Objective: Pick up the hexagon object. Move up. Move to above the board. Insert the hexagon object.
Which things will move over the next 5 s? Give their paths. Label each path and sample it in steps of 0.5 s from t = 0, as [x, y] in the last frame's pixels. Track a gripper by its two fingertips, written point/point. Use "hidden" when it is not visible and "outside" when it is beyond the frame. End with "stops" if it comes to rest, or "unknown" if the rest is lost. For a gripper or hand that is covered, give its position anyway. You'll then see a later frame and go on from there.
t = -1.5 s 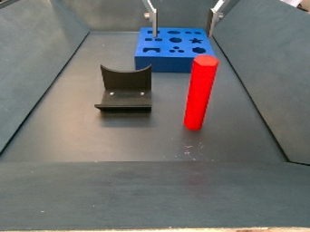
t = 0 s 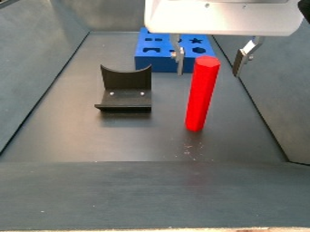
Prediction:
red hexagonal peg: [201, 93] [205, 93] [208, 93] [210, 85] [212, 75] [214, 65] [212, 43] [211, 22] [209, 0] [190, 0] [184, 0]
gripper: [183, 72]/[231, 74] [184, 81]/[230, 82] [200, 86]/[220, 86] [199, 84]/[219, 85] [199, 80]/[219, 81] [204, 55]/[226, 56] [229, 19]/[254, 20] outside outside outside outside

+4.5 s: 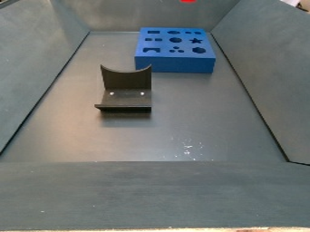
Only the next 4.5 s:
red hexagonal peg: [190, 0] [184, 0] [183, 0] [188, 0] [196, 2] [199, 9] [201, 17] [202, 23] [201, 28] [205, 42]
gripper: outside outside outside outside outside outside [193, 10]/[207, 9] [195, 15]/[209, 14] [194, 21]/[208, 20] [200, 33]/[213, 34]

